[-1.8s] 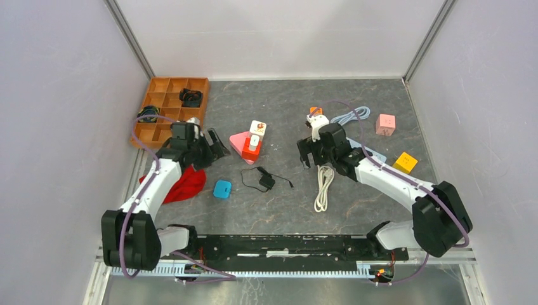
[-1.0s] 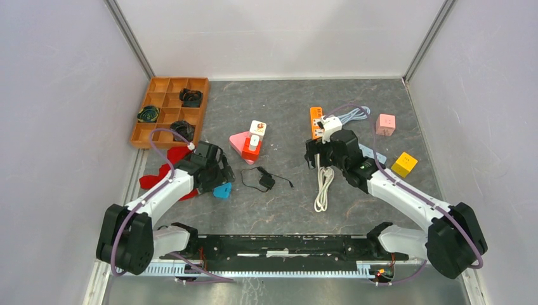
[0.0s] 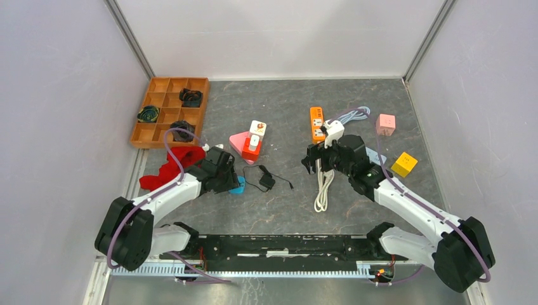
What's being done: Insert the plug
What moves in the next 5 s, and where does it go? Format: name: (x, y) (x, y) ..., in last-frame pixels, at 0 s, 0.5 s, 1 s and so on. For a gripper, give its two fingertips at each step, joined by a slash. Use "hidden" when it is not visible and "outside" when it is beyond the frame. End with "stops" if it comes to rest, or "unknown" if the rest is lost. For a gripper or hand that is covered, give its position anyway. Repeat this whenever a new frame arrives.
blue square plug: (237, 185) (238, 185) (239, 185) (239, 185) (241, 187) (255, 180) (271, 162) (283, 147) (289, 147) (291, 155) (286, 162)
robot's left gripper: (228, 188)/(239, 185) (228, 188)/(241, 185) (235, 176)/(248, 173) (243, 184)/(254, 183) (247, 182)/(248, 182) (254, 180)/(254, 180) (265, 164)/(265, 164) (275, 142)/(275, 142) (277, 140)/(277, 140) (263, 138)/(273, 135) (267, 148)/(275, 162)
robot's right gripper: (302, 160)/(321, 151) (299, 163)/(316, 154) (297, 166)/(313, 157) (299, 163)/(315, 154) (300, 162)/(317, 154) (297, 168)/(312, 158) (288, 168)/(300, 152) (284, 163)/(296, 143) (288, 143)/(289, 142) (291, 156)/(292, 153) (285, 162)/(286, 159)

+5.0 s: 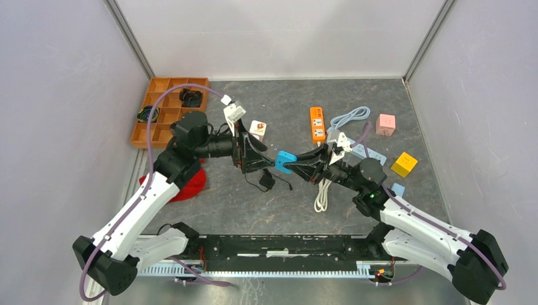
blue square plug: (286, 162) (284, 168) (282, 171) (287, 166) (293, 157) (317, 133) hidden hidden (374, 149) stops
robot's left gripper: (268, 148)/(275, 162) (275, 163)/(276, 173) (276, 167)/(276, 169) (277, 164)/(277, 166) (273, 151)/(277, 164) (262, 150)/(274, 161) (248, 152)/(264, 162) (244, 151)/(262, 161) stops
robot's right gripper: (284, 162)/(286, 159) (282, 170)/(282, 167) (282, 170)/(283, 167) (284, 171)/(284, 166) (292, 160)/(292, 157) (325, 131)/(329, 131) (354, 128)/(358, 129) (368, 138)/(372, 139) (375, 147)/(378, 148) stops

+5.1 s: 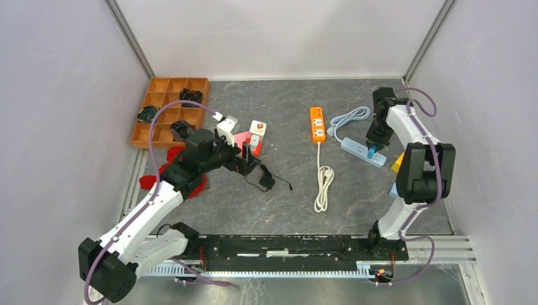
blue square plug: (372, 152) (369, 149) (353, 137) (328, 143) (318, 148) (316, 152) (315, 151) (343, 133) (369, 148) stops
robot's left gripper: (242, 150)/(260, 160) (242, 150)/(260, 160) (280, 129)/(289, 135) (306, 139)/(311, 147) (312, 145)/(312, 148) (310, 151)/(309, 153) (308, 153)/(304, 164) (294, 148)/(300, 161) (266, 153)/(279, 169) (261, 153)/(275, 168) (261, 153)/(275, 168)
robot's right gripper: (372, 149)/(375, 151) (372, 150)/(375, 151) (352, 140)/(355, 140) (322, 145)/(324, 144) (317, 150)/(319, 148) (316, 155)/(317, 153) (315, 154)/(316, 152) (335, 131)/(338, 131) (370, 148)/(374, 149) (375, 144)/(379, 145) (372, 148)/(375, 150)

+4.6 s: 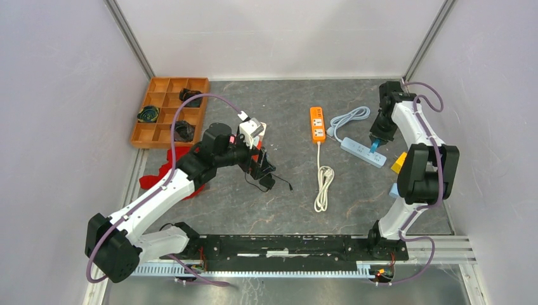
blue square plug: (375, 146) (371, 147) (367, 149) (353, 144) (343, 149) (342, 149) (341, 149) (342, 149) (345, 146) (351, 134) (314, 137)
robot's left gripper: (261, 153)/(275, 168) (261, 153)/(275, 168) (262, 150)/(276, 164) (307, 140)/(323, 156) (330, 144)/(346, 165) (332, 138)/(346, 155) (337, 146)/(340, 152) (334, 147)/(337, 152) (305, 149)/(318, 169) (290, 125)/(306, 138) (301, 133)/(301, 149)
robot's right gripper: (375, 144)/(378, 145) (371, 149)/(374, 151) (366, 146)/(369, 148) (348, 147)/(351, 149) (341, 148)/(343, 151) (340, 148)/(342, 151) (339, 149)/(341, 152) (338, 151)/(340, 153) (345, 150)/(347, 152) (351, 132)/(354, 132) (312, 140)/(313, 139)

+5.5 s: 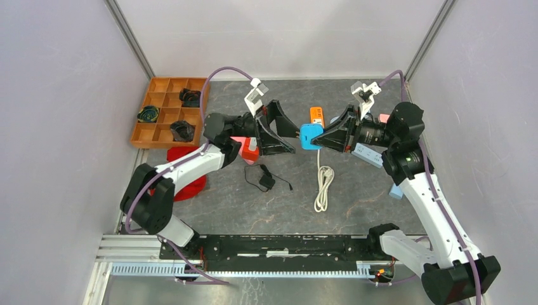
blue square plug: (312, 136) (310, 140) (310, 141) (309, 142) (310, 140) (326, 132) (359, 130) (374, 146) stops
robot's left gripper: (305, 135)/(296, 149) (305, 140)/(297, 146) (302, 142)/(300, 144) (300, 143)/(299, 143) (298, 142)/(297, 143) (284, 133)/(279, 136) (247, 116)/(264, 123) (233, 136)/(254, 141) stops
robot's right gripper: (312, 139)/(312, 137) (311, 142)/(312, 140) (311, 143)/(311, 141) (310, 144)/(311, 142) (310, 144)/(311, 142) (321, 128)/(323, 128) (366, 137)/(369, 139) (374, 144)/(377, 146) (374, 146)/(377, 147) stops

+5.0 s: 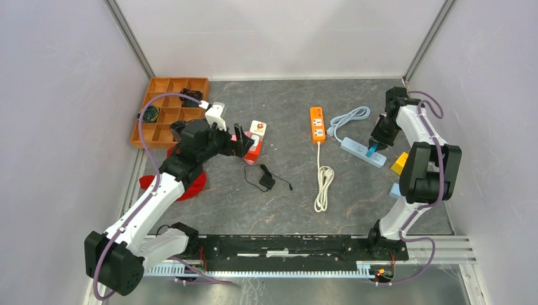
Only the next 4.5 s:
robot's right gripper: (372, 148)/(375, 150) (373, 148)/(376, 150) (374, 149)/(376, 151) (373, 149)/(376, 151) (372, 149)/(375, 151) (370, 150)/(373, 152) (369, 146)/(378, 151) (359, 124)/(380, 134) (359, 118)/(382, 119) (376, 113)/(399, 114)

